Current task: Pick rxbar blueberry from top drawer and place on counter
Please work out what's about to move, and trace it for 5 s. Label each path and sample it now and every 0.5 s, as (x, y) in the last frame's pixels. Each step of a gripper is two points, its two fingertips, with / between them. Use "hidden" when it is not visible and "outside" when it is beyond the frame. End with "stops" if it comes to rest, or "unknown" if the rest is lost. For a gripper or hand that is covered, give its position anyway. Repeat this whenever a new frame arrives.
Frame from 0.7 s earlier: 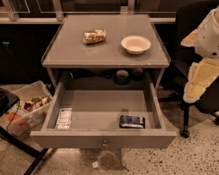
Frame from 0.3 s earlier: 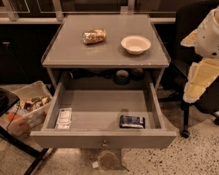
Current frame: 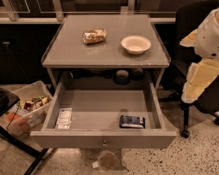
white robot gripper with yellow fingers: (187, 100)/(181, 43) (163, 105)/(163, 51) (137, 109)/(144, 60) (129, 108)/(140, 66) (128, 109)/(139, 73) (129, 112)/(141, 81) (128, 116)/(139, 88) (126, 120)/(135, 96) (125, 124)/(132, 102) (125, 126)/(129, 107) (126, 125)/(129, 110)

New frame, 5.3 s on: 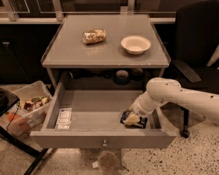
dark blue RXBAR snack bar: (134, 120) (135, 119) (134, 117) (131, 111) (123, 97) (114, 84) (107, 69) (100, 54) (93, 39) (93, 43) (95, 49)
white robot gripper with yellow fingers: (126, 123)/(129, 110) (127, 121)/(129, 111) (126, 118)/(128, 109) (123, 111)/(125, 102) (115, 96)/(117, 88) (108, 82)/(109, 74) (100, 66)/(101, 59) (93, 51)/(94, 43) (85, 35)/(87, 27) (85, 41)/(87, 33) (88, 48)/(90, 40)

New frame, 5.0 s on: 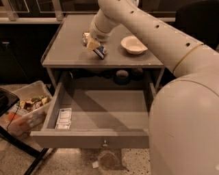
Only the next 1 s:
dark blue RXBAR snack bar: (95, 49) (98, 52) (99, 56)
white robot gripper with yellow fingers: (88, 48)/(90, 40) (91, 52)/(93, 41) (91, 58)/(93, 39)

